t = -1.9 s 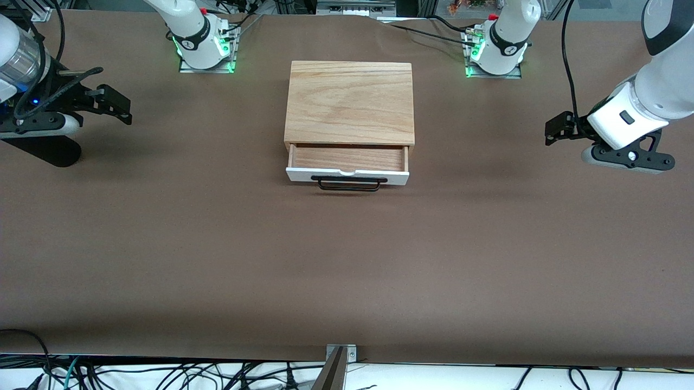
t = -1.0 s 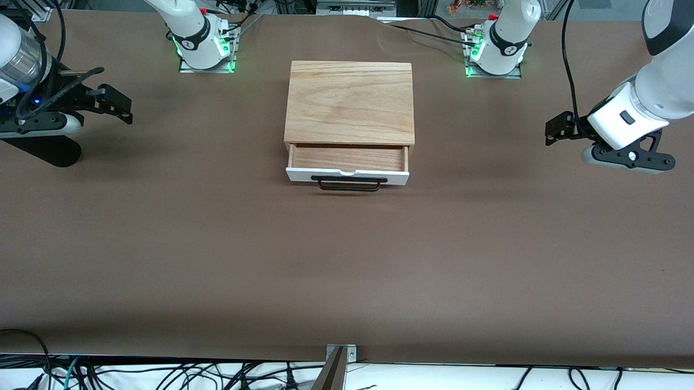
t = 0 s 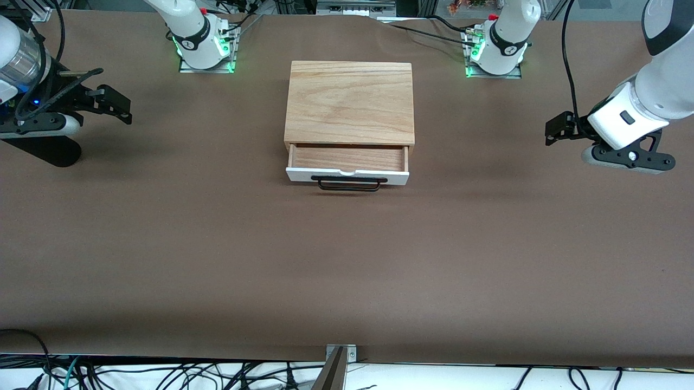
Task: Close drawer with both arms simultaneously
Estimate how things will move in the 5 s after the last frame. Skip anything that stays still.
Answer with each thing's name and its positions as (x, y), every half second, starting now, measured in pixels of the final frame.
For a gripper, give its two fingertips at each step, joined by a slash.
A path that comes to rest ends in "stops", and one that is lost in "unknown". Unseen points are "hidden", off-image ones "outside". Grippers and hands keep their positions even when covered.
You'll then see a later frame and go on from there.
robot's left gripper: (548, 141)/(590, 148) (522, 143)/(559, 151) (479, 174)/(507, 181) (452, 186)/(471, 193) (435, 190)/(448, 202) (414, 193)/(420, 204) (397, 192)/(397, 203) (382, 187)/(381, 197) (374, 184)/(374, 192) stops
robot's right gripper: (82, 122)/(127, 120) (82, 122)/(127, 120) (82, 122)/(127, 120) (82, 122)/(127, 120) (87, 138)/(130, 136) (129, 165)/(168, 158) (244, 177)/(264, 161) (283, 198)/(292, 180) (303, 203)/(303, 190) (332, 191)/(332, 182) (339, 188)/(340, 182)

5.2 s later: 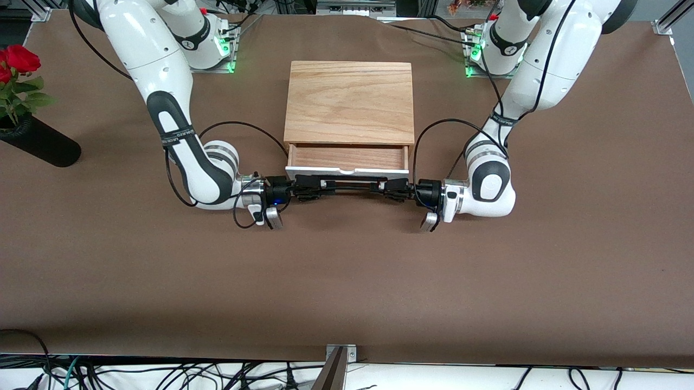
robot's left gripper: (370, 187)/(370, 189) (370, 187)/(370, 189) (370, 187)/(370, 189) (370, 184)/(370, 186) (371, 174)/(370, 176) (371, 164)/(370, 165) (371, 158)/(370, 160) (370, 151)/(368, 157) (376, 155)/(373, 163) (401, 177)/(408, 185) (430, 191)/(451, 200)
robot's right gripper: (337, 189)/(338, 183) (334, 190)/(334, 185) (332, 186)/(332, 182) (332, 182)/(332, 179) (333, 173)/(333, 170) (333, 163)/(333, 159) (334, 157)/(333, 154) (335, 158)/(334, 151) (310, 184)/(309, 166) (237, 201)/(247, 176) (126, 178)/(154, 150)

